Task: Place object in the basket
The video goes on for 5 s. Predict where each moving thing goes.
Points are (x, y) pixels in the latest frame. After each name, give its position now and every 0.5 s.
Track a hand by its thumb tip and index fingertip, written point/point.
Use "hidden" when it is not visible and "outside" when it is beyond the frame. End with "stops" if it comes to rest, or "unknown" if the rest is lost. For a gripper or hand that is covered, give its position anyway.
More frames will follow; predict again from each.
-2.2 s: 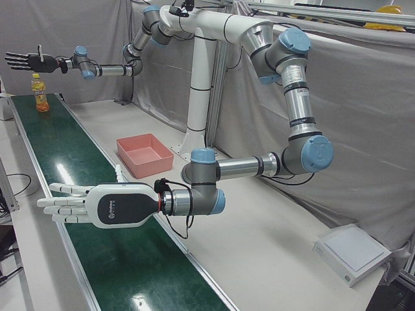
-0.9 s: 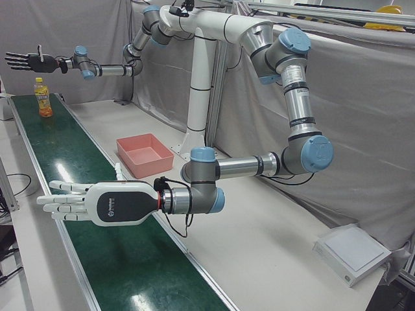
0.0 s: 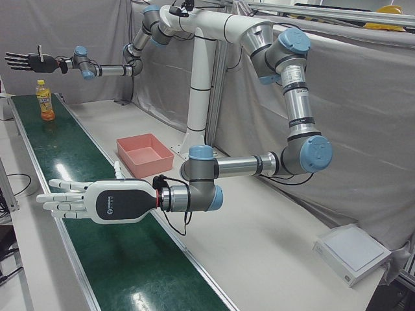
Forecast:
orange drink bottle with yellow cap: (45, 101) (46, 103) (47, 105) (49, 107) (50, 109) (51, 111) (53, 113) (54, 115) (56, 118) (57, 120) (59, 122)

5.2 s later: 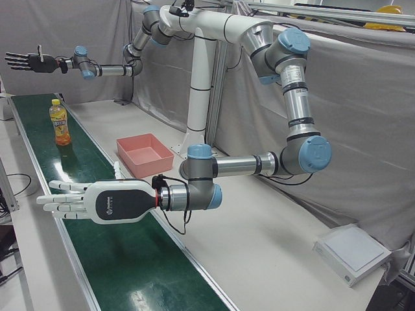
orange drink bottle with yellow cap: (60, 123) (61, 126) (63, 128) (65, 131) (67, 134) (69, 137) (71, 140) (73, 143) (75, 146) (76, 149) (78, 146)
right robot hand: (116, 163)/(50, 184) (116, 163)/(50, 184) (116, 163)/(49, 184) (115, 165)/(48, 188) (112, 170)/(44, 195) (106, 160)/(41, 180) (99, 150)/(37, 165) (97, 142)/(39, 154) (95, 137)/(43, 148) (92, 135)/(49, 144) (90, 131)/(57, 137)

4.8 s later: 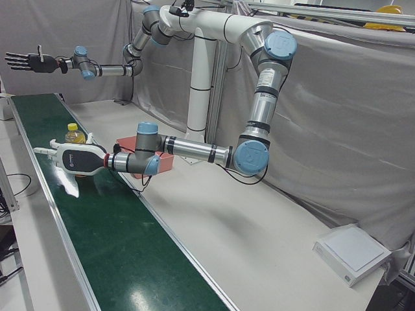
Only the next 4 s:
orange drink bottle with yellow cap: (77, 151) (80, 139) (86, 126) (100, 113) (113, 108) (125, 111) (130, 119) (132, 131) (133, 141)
right robot hand: (90, 134)/(52, 142) (90, 125)/(63, 129) (94, 116)/(76, 117) (108, 104)/(93, 105) (121, 100)/(107, 101) (133, 102)/(119, 102) (140, 103)/(122, 102) (145, 103)/(118, 101) (150, 102)/(115, 100)

